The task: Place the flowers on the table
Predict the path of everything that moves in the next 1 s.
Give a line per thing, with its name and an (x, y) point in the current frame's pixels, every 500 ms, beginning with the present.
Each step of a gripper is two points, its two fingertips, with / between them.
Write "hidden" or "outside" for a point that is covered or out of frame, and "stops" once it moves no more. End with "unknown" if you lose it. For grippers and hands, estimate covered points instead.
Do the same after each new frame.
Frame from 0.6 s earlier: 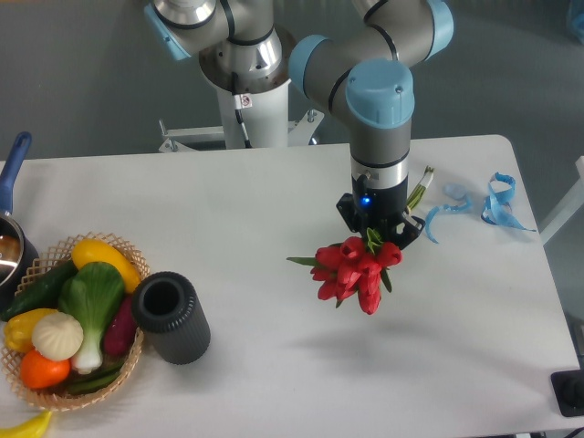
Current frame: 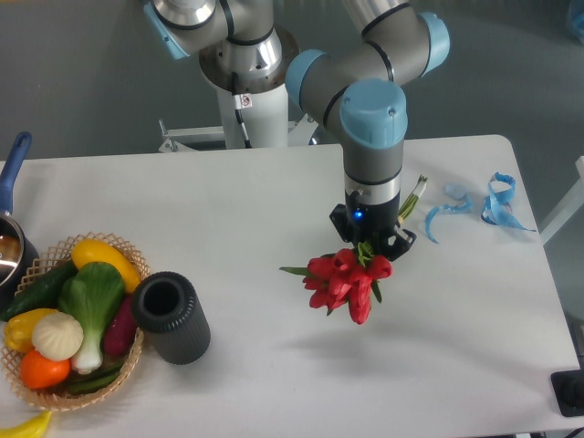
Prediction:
bunch of red tulips: (359, 260) (346, 274) (353, 319)
robot gripper: (361, 252)/(378, 259) (352, 266)/(369, 275) (340, 272)/(383, 294)

